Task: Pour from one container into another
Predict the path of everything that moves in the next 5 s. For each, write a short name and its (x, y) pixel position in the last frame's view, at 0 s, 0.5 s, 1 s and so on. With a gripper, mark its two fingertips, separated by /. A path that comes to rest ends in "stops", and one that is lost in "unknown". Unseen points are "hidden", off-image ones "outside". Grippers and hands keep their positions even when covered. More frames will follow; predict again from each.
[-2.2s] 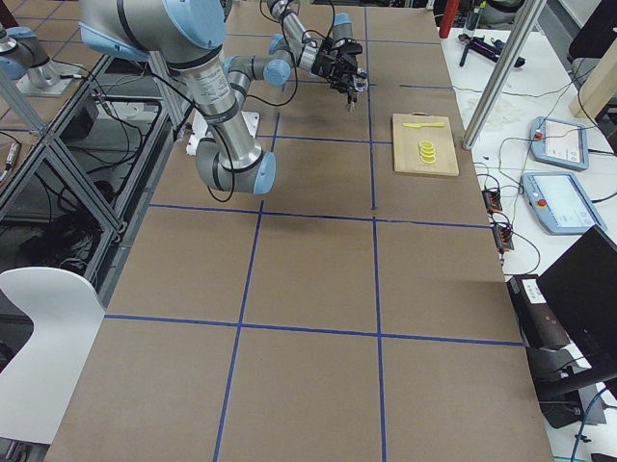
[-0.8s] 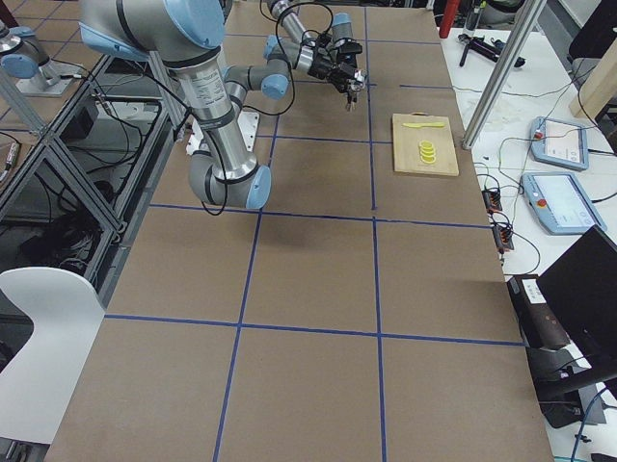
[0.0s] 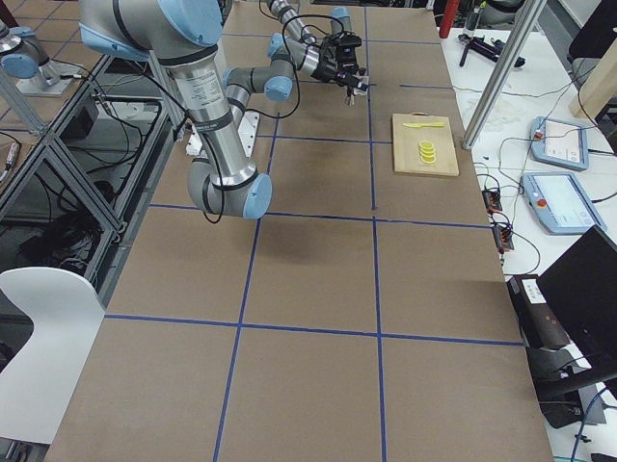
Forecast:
steel jigger: (350, 93) (351, 77) (349, 60) (344, 44) (339, 27) (336, 27) (330, 34) (324, 41) (320, 45) (317, 49) (317, 50)
robot's left gripper: (353, 100)/(348, 101) (354, 86)/(349, 87) (350, 71)/(346, 72) (346, 50)/(343, 52) (341, 35)/(338, 36) (337, 36)/(334, 36) (329, 46)/(327, 47) (324, 51)/(322, 53) (319, 54)/(318, 55) (318, 57)/(317, 59) (318, 58)/(317, 60)

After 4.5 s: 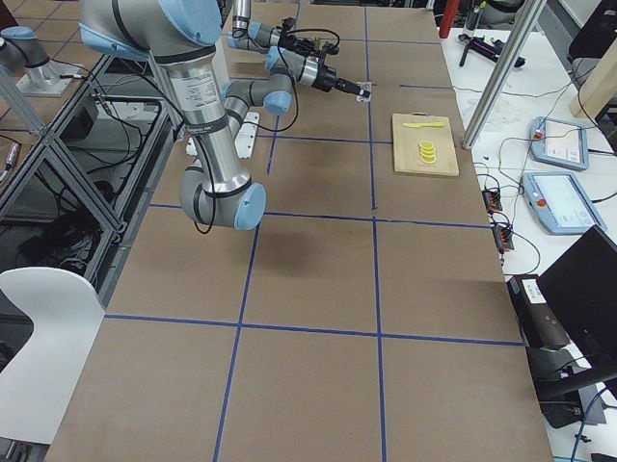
steel jigger: (317, 49) (317, 50) (317, 51) (319, 53) (320, 54) (321, 57) (322, 59) (322, 61) (323, 64) stops
robot's left gripper: (318, 57)/(317, 59) (318, 58)/(317, 60) (318, 61)/(316, 63) (321, 62)/(319, 64) (321, 65)/(320, 67) (322, 66)/(320, 68) (322, 67)/(320, 69) (321, 68)/(320, 70) (323, 69)/(321, 71) stops

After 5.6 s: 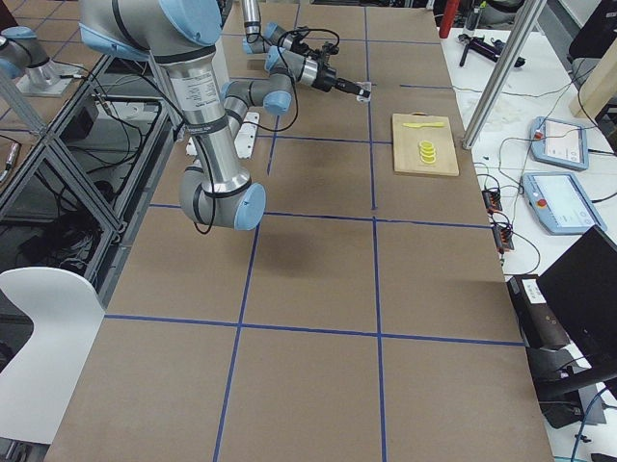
robot's left gripper: (326, 71)/(324, 73) (326, 72)/(324, 74) (326, 72)/(324, 74) (326, 72)/(324, 74) (326, 73)/(324, 75) (326, 73)/(324, 76) (326, 73)/(323, 76) (327, 70)/(321, 76) (327, 66)/(319, 74) (328, 62)/(320, 69) (329, 56)/(321, 63)

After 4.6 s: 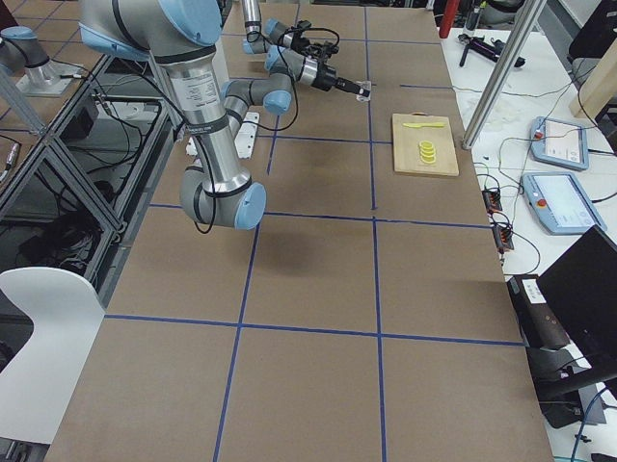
robot's left gripper: (328, 61)/(320, 68) (329, 55)/(320, 62) (334, 46)/(323, 53) (347, 38)/(334, 48) (363, 33)/(352, 45) (378, 16)/(367, 29) (377, 2)/(369, 17) (368, 2)/(361, 14) (352, 6)/(349, 13) outside outside

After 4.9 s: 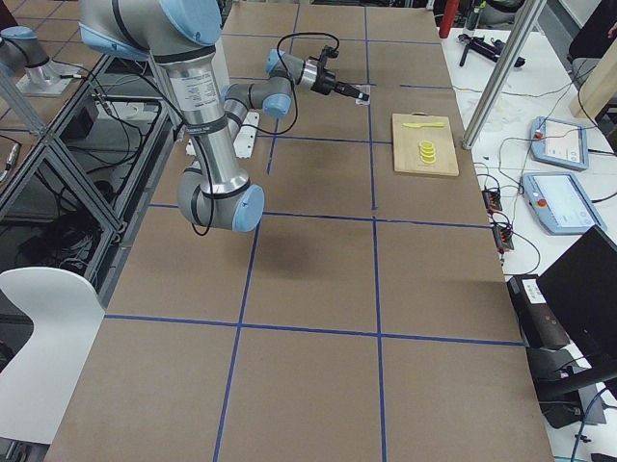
small clear glass cup: (362, 95) (359, 112) (355, 137) (350, 161) (343, 180) (337, 200) (332, 211) (329, 213) stops
robot's right gripper: (365, 98)/(369, 99) (362, 110)/(367, 113) (358, 135)/(362, 140) (354, 166)/(357, 173) (346, 196)/(348, 205) (339, 207)/(341, 217) (335, 209)/(337, 219) (334, 211)/(336, 221) (332, 211)/(334, 221) (331, 209)/(333, 222) (328, 205)/(331, 223)

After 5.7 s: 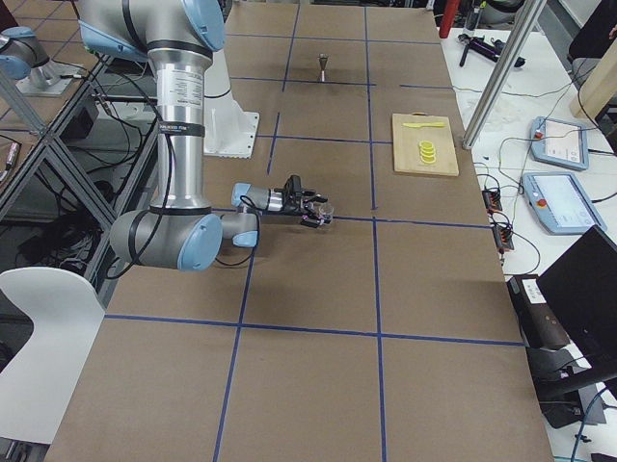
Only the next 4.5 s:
robot's right gripper: (328, 202)/(331, 221) (329, 201)/(331, 220) (329, 202)/(332, 222) (330, 203)/(332, 221) (329, 202)/(332, 221) (331, 193)/(334, 212) (343, 190)/(347, 209) (370, 205)/(375, 225) (386, 231)/(396, 252) (379, 262)/(395, 288)

